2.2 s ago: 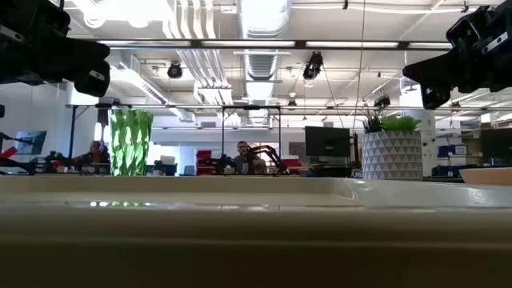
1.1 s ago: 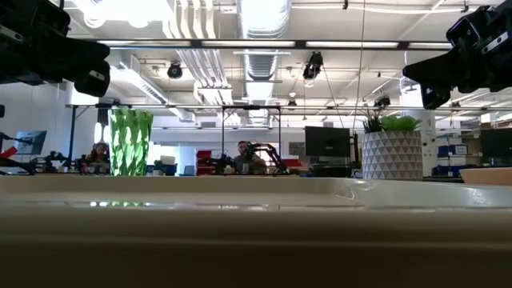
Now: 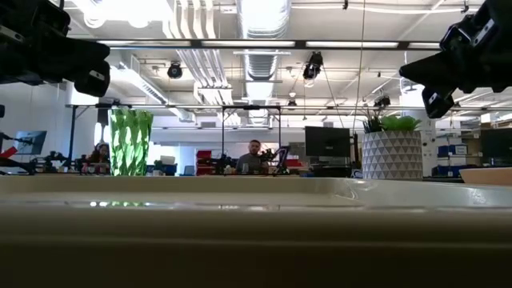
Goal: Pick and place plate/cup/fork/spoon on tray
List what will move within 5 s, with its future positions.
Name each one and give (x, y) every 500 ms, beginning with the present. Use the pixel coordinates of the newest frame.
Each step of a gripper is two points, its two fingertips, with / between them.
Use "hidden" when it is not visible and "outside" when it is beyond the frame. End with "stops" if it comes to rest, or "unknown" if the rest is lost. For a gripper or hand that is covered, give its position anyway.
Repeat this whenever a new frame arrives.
right gripper: (399, 70)/(402, 74) (401, 26)/(403, 30) outside outside outside outside (479, 70)/(476, 66) (501, 76)/(496, 72) (507, 115)/(502, 108) (510, 156)/(505, 145) (510, 176)/(501, 165)

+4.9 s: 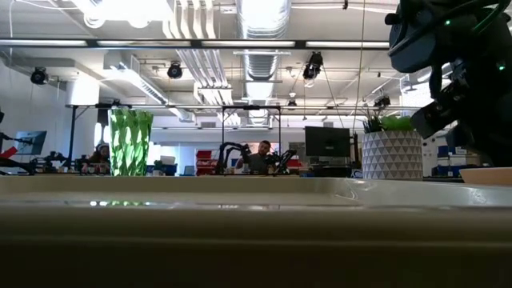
orange plate: (500, 178) (490, 173) (377, 136) (264, 100) (168, 90) (145, 159) (137, 174) (133, 171) (134, 171) (157, 171) (194, 170)
cream plastic tray: (248, 222) (248, 222) (243, 223) (238, 224) (234, 224) (234, 224) (234, 224) (234, 224) (234, 224) (237, 223) (242, 221)
right gripper: (510, 178)/(502, 166) (509, 170)/(498, 162) (426, 139)/(422, 134) (343, 109)/(346, 107) (268, 97)/(276, 97) (237, 151)/(245, 150) (227, 172)/(236, 171) (237, 159)/(245, 157) (278, 157)/(284, 153) (322, 168)/(325, 164) (363, 177)/(360, 173)

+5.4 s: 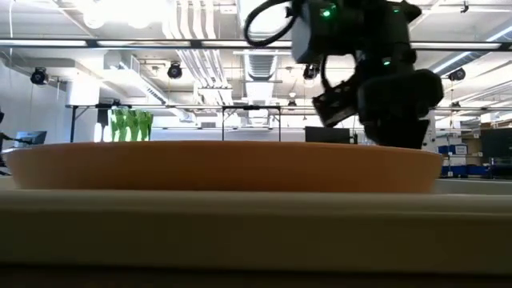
orange plate: (224, 169) (269, 168) (280, 173) (280, 174) (280, 174) (306, 174) (346, 174) (350, 174) stops
cream plastic tray: (246, 220) (250, 217) (252, 215) (252, 215) (252, 215) (258, 215) (269, 215) stops
left gripper: outside outside outside outside outside outside outside outside (143, 20)/(139, 22) (130, 49)/(124, 51) (130, 68)/(124, 73)
right gripper: (395, 184)/(389, 181) (406, 183)/(399, 179) (439, 175)/(434, 172) (472, 172)/(466, 169) (488, 187)/(481, 182) (505, 201)/(500, 194) (508, 190)/(507, 184) (499, 166)/(493, 161) outside outside outside

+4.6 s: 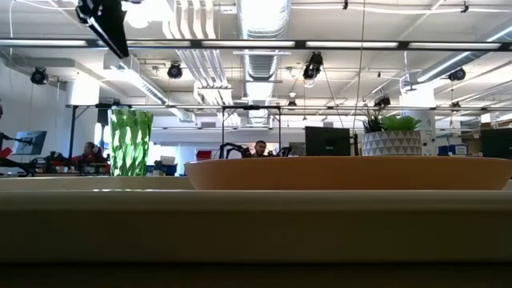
green faceted cup: (130, 145) (130, 145) (130, 145) (128, 144) (122, 137) (131, 103) (139, 68) (136, 107) (143, 111) (142, 116) (136, 122)
left gripper: (126, 56)/(121, 58) (130, 71)/(125, 76) (136, 102)/(132, 105) (132, 120)/(131, 119) (122, 112)/(123, 110) (122, 70)/(122, 67) (122, 27)/(119, 24) (124, 58)/(128, 56) (132, 62)/(135, 59) (130, 69)/(133, 66) (123, 80)/(127, 76)

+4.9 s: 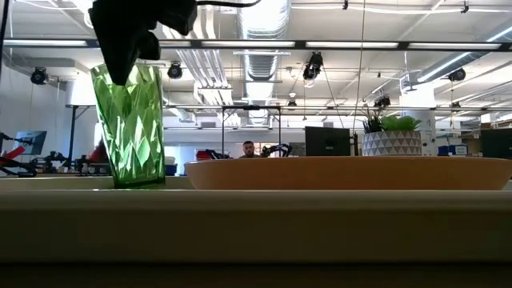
green faceted cup: (132, 126) (150, 105) (145, 111) (146, 121) (166, 119) (148, 120) (147, 119) (151, 119) stops
left gripper: (119, 86)/(123, 82) (140, 55)/(143, 53) (135, 61)/(139, 59) (137, 74)/(141, 71) (156, 69)/(159, 66) (138, 73)/(142, 70) (138, 70)/(142, 67) (143, 70)/(147, 68) (159, 62)/(162, 59) (163, 59)/(166, 56) (182, 35)/(170, 29)

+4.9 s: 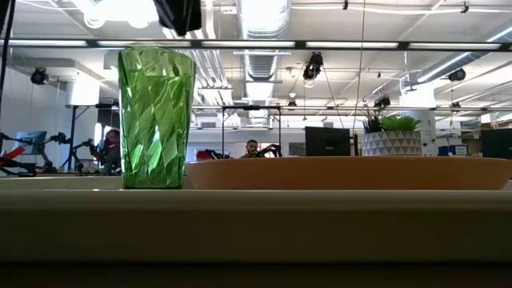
orange plate: (350, 174) (350, 174) (350, 174) (350, 174) (350, 174) (349, 174) (330, 174) (320, 174) (315, 174) (306, 174) (297, 174)
green faceted cup: (155, 118) (155, 118) (155, 118) (155, 118) (155, 118) (154, 118) (140, 117) (133, 117) stops
cream plastic tray: (270, 215) (270, 215) (270, 215) (270, 215) (270, 215) (270, 215) (260, 219) (254, 221) stops
left gripper: (182, 35)/(170, 29) outside outside outside (149, 5)/(145, 4) stops
right gripper: outside outside (352, 40)/(356, 41) (375, 100)/(380, 101) (373, 141)/(378, 142) (380, 159)/(386, 159) (379, 175)/(386, 175) (380, 184)/(387, 183) (378, 182)/(384, 181) (369, 178)/(376, 177) (362, 174)/(368, 174)

